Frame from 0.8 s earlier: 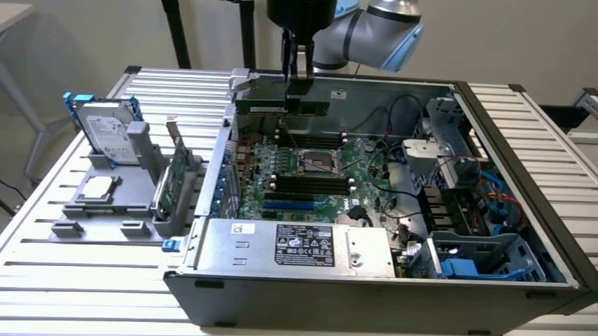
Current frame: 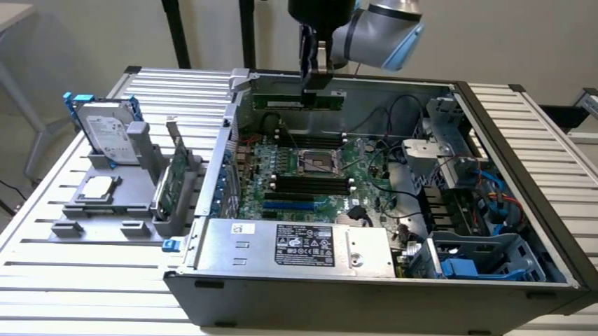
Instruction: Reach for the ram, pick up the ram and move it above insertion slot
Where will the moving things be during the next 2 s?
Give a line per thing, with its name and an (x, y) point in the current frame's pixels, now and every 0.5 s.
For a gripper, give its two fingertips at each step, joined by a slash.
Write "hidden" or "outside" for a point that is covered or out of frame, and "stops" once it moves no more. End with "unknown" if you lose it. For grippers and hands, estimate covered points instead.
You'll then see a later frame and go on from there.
green RAM stick: (298, 102) (306, 101) (309, 101) (312, 101) (314, 100)
gripper: (312, 103)/(312, 104) (320, 102)/(321, 103) (324, 103)/(324, 104) stops

